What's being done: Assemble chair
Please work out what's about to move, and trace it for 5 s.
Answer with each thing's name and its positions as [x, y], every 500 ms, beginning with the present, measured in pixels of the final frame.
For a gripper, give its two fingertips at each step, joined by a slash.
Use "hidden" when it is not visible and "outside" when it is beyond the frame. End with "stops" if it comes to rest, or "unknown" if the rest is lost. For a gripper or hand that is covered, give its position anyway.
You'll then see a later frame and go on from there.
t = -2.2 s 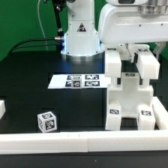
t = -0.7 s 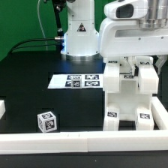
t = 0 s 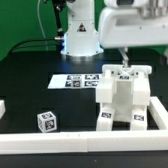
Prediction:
gripper: [130, 63]/[159, 61] [120, 55]/[149, 52] [103, 48]/[129, 44] [97, 51]/[123, 47] [74, 57]/[98, 53] [65, 67]/[88, 65] [66, 68]/[89, 65] [62, 77]/[85, 76] [63, 79]/[85, 77] [62, 79]/[84, 79] [61, 83]/[83, 82]

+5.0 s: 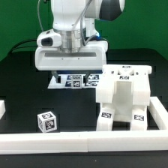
white cube nut with tags: [77, 82] [76, 82] [58, 82] [41, 85] [43, 86] [43, 86] [43, 86] [43, 86] [43, 86] hidden [51, 59]
gripper: [61, 83]/[83, 82] [61, 84]/[82, 83] [58, 83]/[67, 83] [34, 87]/[44, 86] [37, 87]/[47, 87] [34, 87]/[56, 85] [36, 88]/[58, 87] [26, 88]/[49, 86] [31, 87]/[53, 86] [39, 87]/[52, 86] [45, 75]/[55, 74]

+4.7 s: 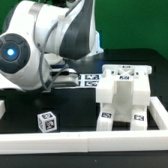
white cube nut with tags: hidden [51, 59] [62, 53] [72, 48] [83, 40] [103, 37] [128, 45] [140, 53] [143, 61] [143, 66] [142, 68]
gripper: [41, 87]/[50, 86] [46, 63]/[56, 62] [51, 60]/[61, 59] [57, 46]/[69, 44] [84, 43]/[97, 42] [83, 37]/[97, 37] [133, 51]/[148, 49] [129, 55]/[143, 54] [133, 64]/[146, 63] [136, 67]/[150, 66] [135, 70]/[149, 69]

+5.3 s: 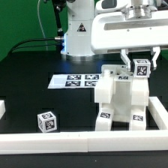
white chair back: [123, 83] [123, 83] [123, 83] [123, 83] [123, 83] [123, 83] [124, 83] [125, 84] [127, 85] [129, 85] [129, 85]
white chair seat with legs: [122, 105] [122, 105] [122, 105] [122, 105] [122, 105] [122, 105] [123, 105] [125, 105] [126, 106] [128, 107] [128, 107]
white cube nut with tags: [142, 68] [142, 68] [142, 68] [142, 68] [142, 68] [142, 68] [142, 68] [143, 68] [145, 69] [147, 70] [147, 70]
gripper: [135, 70]/[149, 69] [128, 71]/[156, 69] [127, 67]/[158, 63] [127, 66]/[159, 62] [119, 63]/[152, 63] [125, 68]/[158, 68] [133, 69]/[152, 70] [135, 69]/[148, 71] [140, 69]/[147, 73] [140, 69]/[149, 74] [133, 70]/[162, 73]

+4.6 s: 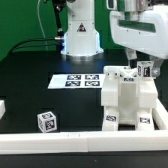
white chair back: [129, 85] [129, 85] [129, 85] [130, 85] [129, 86] [131, 86] [131, 86] [131, 86] [131, 86] [134, 86] [136, 87]
white chair seat with legs: [128, 107] [128, 107] [128, 107] [129, 107] [128, 107] [129, 107] [129, 107] [129, 107] [129, 107] [133, 108] [136, 109]
white cube nut with tags: [147, 70] [147, 70] [147, 70] [147, 70] [147, 71] [149, 71] [150, 71] [149, 71] [149, 71] [151, 72] [153, 72]
gripper: [137, 68]/[151, 74] [132, 70]/[162, 73] [133, 72]/[165, 71] [141, 71]/[155, 72] [144, 71]/[153, 74] [147, 71]/[153, 75] [138, 70]/[165, 74] [134, 71]/[165, 72] [143, 71]/[156, 72] [150, 70]/[155, 74] [151, 70]/[157, 75]

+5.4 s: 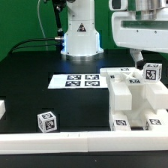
gripper: [143, 69]/outside [139, 71]/outside [147, 71]/[160, 73] [149, 71]/[155, 74] [148, 70]/[160, 76] [142, 73]/outside [139, 75]/outside [147, 74]/[160, 74] [148, 74]/[158, 76] [151, 74]/[158, 77] [139, 74]/outside

